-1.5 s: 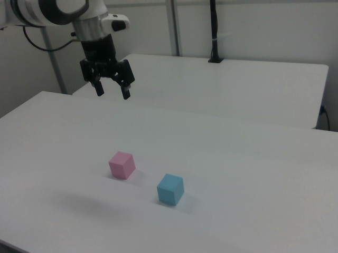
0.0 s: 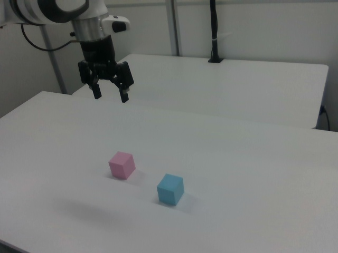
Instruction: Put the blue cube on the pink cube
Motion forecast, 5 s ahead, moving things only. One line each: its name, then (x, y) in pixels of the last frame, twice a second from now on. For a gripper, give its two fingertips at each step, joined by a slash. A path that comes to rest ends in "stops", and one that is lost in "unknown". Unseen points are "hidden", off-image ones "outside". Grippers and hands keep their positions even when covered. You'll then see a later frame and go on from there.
blue cube: (171, 190) (171, 190) (171, 190) (171, 190) (170, 189) (153, 176) (128, 159) (116, 151) stops
gripper: (125, 101)/(100, 98) (157, 127)/(126, 124) (180, 165)/(152, 162) (186, 181)/(160, 177) (182, 190)/(161, 187) (159, 171)/(144, 169) (132, 152)/(119, 150) (123, 152)/(110, 149) (129, 141)/(109, 136) (119, 115)/(98, 110) (119, 102)/(97, 96)

